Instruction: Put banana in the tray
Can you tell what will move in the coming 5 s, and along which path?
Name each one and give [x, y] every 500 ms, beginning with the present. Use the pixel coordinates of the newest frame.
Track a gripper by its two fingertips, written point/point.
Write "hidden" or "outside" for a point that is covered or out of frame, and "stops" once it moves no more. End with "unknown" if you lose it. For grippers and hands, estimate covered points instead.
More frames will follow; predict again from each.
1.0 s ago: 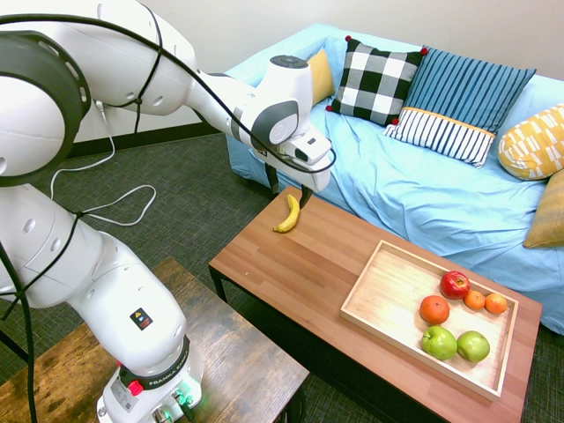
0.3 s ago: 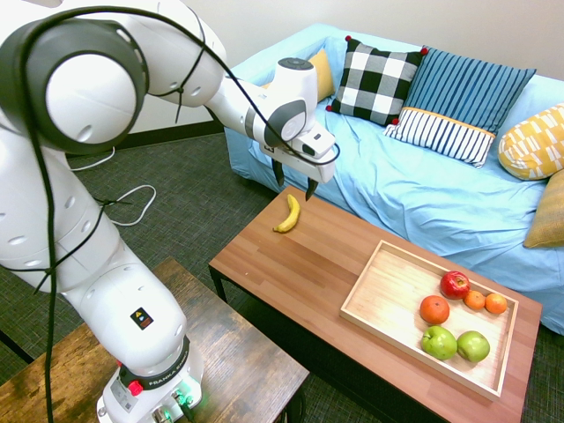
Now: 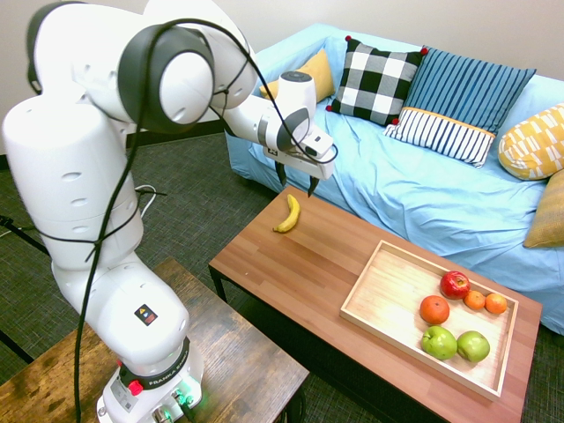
yellow banana: [290, 216] [290, 216] [290, 216] [290, 216] [290, 216] [289, 216] [297, 206] [329, 198] [375, 224] [395, 257] [394, 282]
gripper: [310, 195]/[287, 185] [311, 201]/[290, 194] [306, 206]/[285, 199] [305, 213]/[284, 207] [305, 216]/[284, 209] [301, 216]/[288, 211] [304, 210]/[296, 207] [338, 190]/[330, 187] [396, 224]/[388, 219] [413, 270]/[405, 263] [410, 298]/[403, 291]

